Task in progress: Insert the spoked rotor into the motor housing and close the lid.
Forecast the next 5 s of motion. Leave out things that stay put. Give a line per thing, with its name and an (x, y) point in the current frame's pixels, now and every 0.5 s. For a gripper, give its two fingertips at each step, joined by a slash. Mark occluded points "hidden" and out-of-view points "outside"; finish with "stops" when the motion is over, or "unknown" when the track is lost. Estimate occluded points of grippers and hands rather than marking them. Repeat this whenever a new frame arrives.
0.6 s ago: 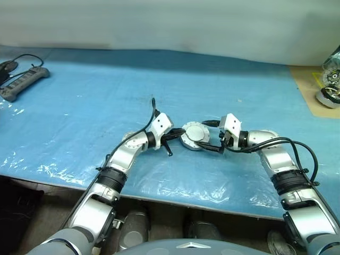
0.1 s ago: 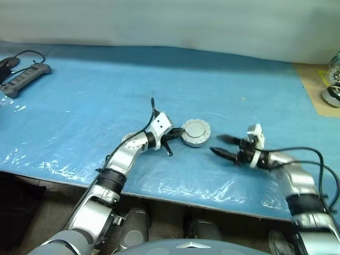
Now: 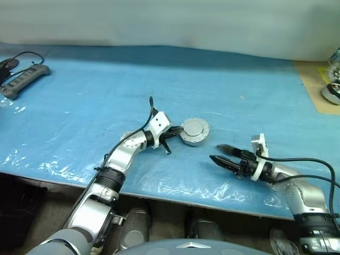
round silver motor housing with lid: (194, 132) (195, 131) (195, 130) (194, 130) (192, 128) (193, 125) (192, 117) (186, 112) (181, 108) stops
left gripper: (184, 128)/(183, 130) (185, 129)/(184, 131) (186, 129)/(184, 131) (185, 129)/(184, 131) (182, 130)/(181, 132) (174, 125)/(173, 126) (167, 121)/(166, 123) (178, 116)/(175, 120) (187, 110)/(183, 116) (191, 102)/(187, 110) (187, 102)/(184, 110)
right gripper: (209, 156)/(217, 146) (207, 141)/(212, 140) (205, 132)/(208, 137) (201, 133)/(204, 138) (198, 133)/(201, 139) (199, 130)/(201, 136) (198, 123)/(199, 129) (193, 118)/(195, 125) (190, 114)/(191, 122) stops

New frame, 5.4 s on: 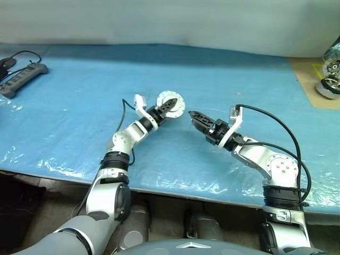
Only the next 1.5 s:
round silver motor housing with lid: (171, 104) (144, 103) (136, 102) (130, 101)
left gripper: (177, 99)/(175, 106) (149, 97)/(145, 103) (141, 97)/(131, 101) (129, 100)/(114, 101)
right gripper: (189, 112)/(191, 120) (191, 116)/(194, 122) (189, 120)/(191, 124) (188, 127)/(190, 130)

